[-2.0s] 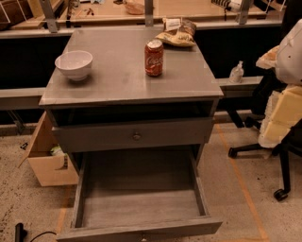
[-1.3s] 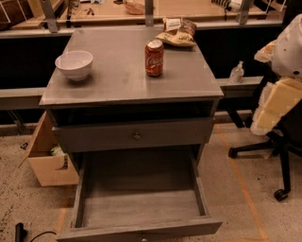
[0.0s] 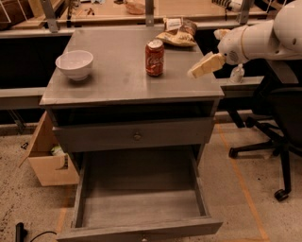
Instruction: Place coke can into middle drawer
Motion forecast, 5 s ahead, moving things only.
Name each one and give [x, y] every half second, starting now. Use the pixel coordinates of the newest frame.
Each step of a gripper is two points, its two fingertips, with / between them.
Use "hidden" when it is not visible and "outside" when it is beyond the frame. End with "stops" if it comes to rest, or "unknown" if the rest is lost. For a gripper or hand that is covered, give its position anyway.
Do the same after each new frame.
red coke can: [154, 58] [154, 58] [154, 58] [154, 58] [154, 58] [154, 59] [156, 61] [159, 65] [159, 72] [160, 83] [161, 93]
robot gripper: [189, 74]/[215, 33] [175, 77]/[194, 32] [171, 78]/[188, 32] [161, 77]/[179, 35] [145, 76]/[163, 38] [139, 69]/[152, 46] [145, 66]/[153, 52] [149, 71]/[157, 56] [149, 78]/[157, 63] [149, 88]/[160, 73] [149, 97]/[163, 83]

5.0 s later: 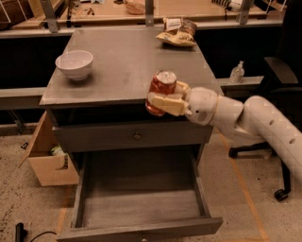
red coke can: [161, 93] [146, 138] [141, 157] [140, 162] [140, 167] [131, 173] [124, 180] [121, 187] [121, 194] [122, 199] [124, 200]
robot gripper: [149, 97]/[163, 83] [136, 145]/[147, 127] [132, 164]/[141, 146] [131, 169]/[140, 151] [131, 173]/[139, 156] [123, 179]/[131, 164] [117, 186]/[123, 171] [114, 194]/[120, 178] [114, 201]/[118, 182] [116, 210]/[118, 182] [123, 212]/[128, 173]

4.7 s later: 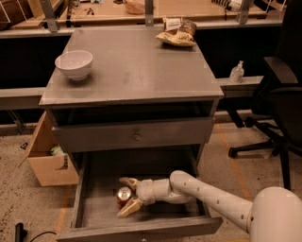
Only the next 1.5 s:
robot gripper: [118, 215]/[120, 180] [126, 210]/[132, 170] [137, 208]/[147, 164] [150, 207]/[163, 162]

